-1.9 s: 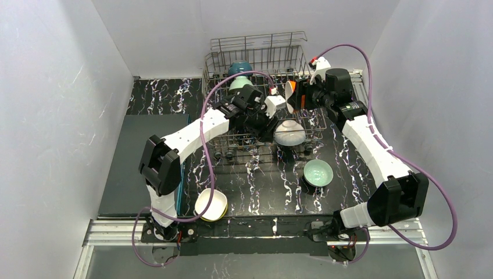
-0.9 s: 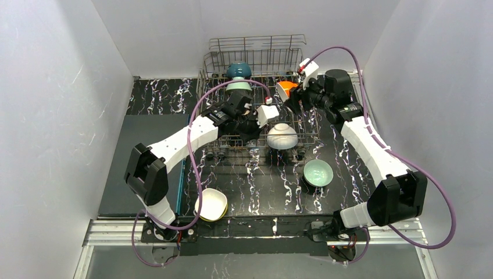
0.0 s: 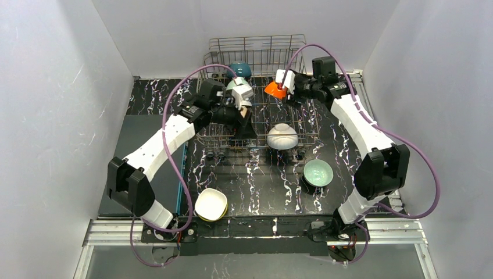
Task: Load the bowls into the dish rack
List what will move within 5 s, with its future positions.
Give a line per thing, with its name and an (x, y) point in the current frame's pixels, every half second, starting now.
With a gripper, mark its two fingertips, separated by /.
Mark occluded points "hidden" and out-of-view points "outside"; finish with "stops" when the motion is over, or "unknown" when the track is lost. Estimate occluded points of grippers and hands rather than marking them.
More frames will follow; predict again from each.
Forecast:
orange bowl: (276, 91) (279, 106) (279, 110) (280, 113) stops
robot's left gripper: (247, 127)/(257, 135) (238, 126)/(248, 131) (237, 131)/(247, 135) (237, 131)/(247, 135) (236, 132)/(246, 136) (236, 132)/(246, 136) (235, 132)/(246, 136) (237, 126)/(248, 130) stops
robot's right gripper: (282, 101)/(286, 84) (288, 115)/(285, 98) (288, 117)/(283, 101) (288, 120)/(282, 104) (287, 121)/(281, 106) (286, 121)/(280, 101) (281, 117)/(279, 94) (277, 99)/(295, 88) (284, 106)/(300, 107) (283, 112)/(295, 115) (278, 112)/(294, 113)

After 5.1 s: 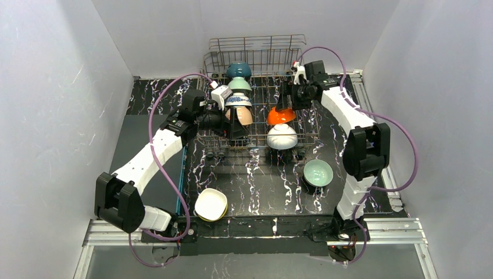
pale green bowl: (318, 173) (318, 173) (318, 173) (318, 173) (318, 173) (318, 173) (318, 173) (318, 172) (313, 169) (297, 151) (270, 115)
robot's left gripper: (236, 128)/(247, 131) (236, 128)/(247, 131) (234, 125)/(248, 129) (226, 133)/(240, 135) (253, 143)/(267, 147) (287, 161)/(292, 180) (310, 173)/(302, 194) (315, 180)/(310, 190) (310, 182)/(309, 183) (307, 169)/(307, 170) (274, 124)/(275, 125)
robot's right gripper: (276, 109)/(291, 109) (275, 107)/(288, 106) (274, 109)/(292, 107) (286, 112)/(304, 114) (303, 113)/(324, 119) (306, 116)/(327, 122) (309, 114)/(330, 121) (308, 114)/(329, 120) (307, 111)/(329, 117) (301, 96)/(322, 101) (287, 97)/(304, 102)

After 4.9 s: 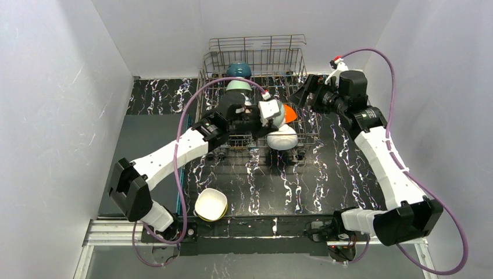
pale green bowl: (275, 114) (247, 117) (235, 108) (236, 108) (236, 106) (238, 105) (249, 99) (262, 86) (258, 87) (243, 107) (240, 121)
robot's left gripper: (278, 127)/(279, 128) (249, 130)/(250, 131) (242, 120)/(243, 121) (242, 121)/(243, 122) (243, 121)/(244, 122) (242, 119)/(244, 124) (236, 110)/(248, 129) (235, 109)/(248, 127) (230, 107)/(244, 124) (199, 93)/(219, 103) (192, 92)/(213, 99)
robot's right gripper: (290, 97)/(308, 101) (258, 107)/(271, 112) (240, 110)/(251, 115) (234, 110)/(244, 115) (234, 110)/(243, 116) (234, 110)/(243, 115) (249, 99)/(261, 102) (261, 91)/(275, 83) (260, 97)/(268, 82) (250, 119)/(251, 101) (248, 132)/(245, 115)

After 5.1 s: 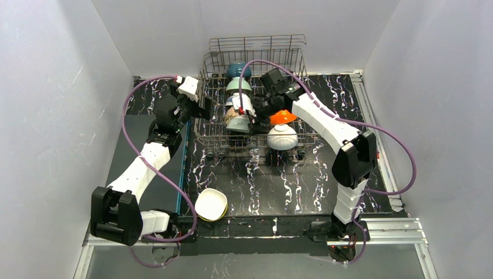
pale green bowl: (240, 124) (235, 128) (234, 129) (235, 129) (234, 130) (227, 124) (240, 106) (259, 88) (275, 81) (282, 84) (280, 90)
robot's right gripper: (248, 135)/(244, 117) (245, 138)/(239, 120) (244, 138)/(237, 122) (245, 139)/(238, 122) (245, 138)/(239, 122) (239, 136)/(236, 118) (244, 121)/(244, 103) (267, 93)/(273, 76) (283, 91)/(285, 74) (289, 93)/(289, 76) (288, 102)/(285, 85)

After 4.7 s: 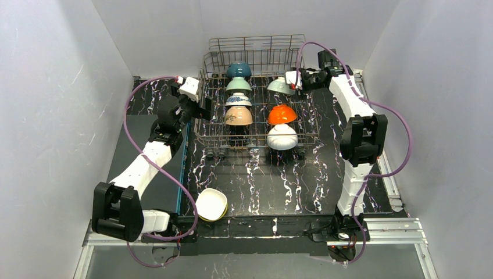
pale green bowl: (281, 86) (279, 94) (278, 96) (278, 98) stops
robot's left gripper: (192, 93)/(213, 100) (193, 93)/(214, 100) (194, 93)/(214, 100) (194, 93)/(214, 100) (194, 93)/(215, 100) (194, 92)/(215, 100) (203, 93)/(222, 102) (210, 128)/(224, 126) (210, 185)/(227, 177) (217, 202)/(231, 201) (225, 203)/(225, 203)
robot's right gripper: (288, 96)/(287, 79) (287, 104)/(284, 88) (286, 106)/(282, 90) (286, 106)/(282, 90) (288, 104)/(284, 84) (292, 103)/(291, 81) (290, 106)/(300, 84) (294, 91)/(315, 83) (295, 80)/(312, 85) (290, 84)/(305, 91) (289, 84)/(305, 91)

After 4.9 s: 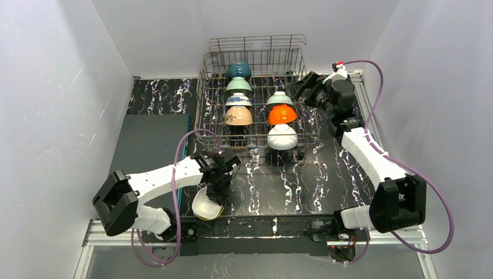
square white and lime bowl: (207, 203) (212, 196) (227, 184) (235, 156) (238, 119) (238, 99) (235, 97) (234, 97) (234, 98) (238, 98) (255, 95)
round yellow-green bowl: (210, 206) (217, 199) (227, 197) stops
robot's left gripper: (224, 204)/(225, 204) (228, 196)/(228, 196) (242, 186)/(242, 186) (259, 148)/(259, 148) (246, 95)/(246, 95) (238, 90)/(238, 90) (238, 91)/(238, 91) (239, 92)/(239, 92) (239, 93)/(239, 93) (236, 98)/(244, 90) (226, 110)/(239, 104)
robot's right gripper: (289, 84)/(305, 91) (289, 85)/(304, 91) (288, 85)/(304, 91) (285, 86)/(299, 90) (263, 94)/(278, 91) (236, 107)/(249, 95) (231, 111)/(244, 99) (230, 110)/(243, 98) (233, 107)/(241, 100) (234, 105)/(245, 98) (253, 102)/(265, 97)

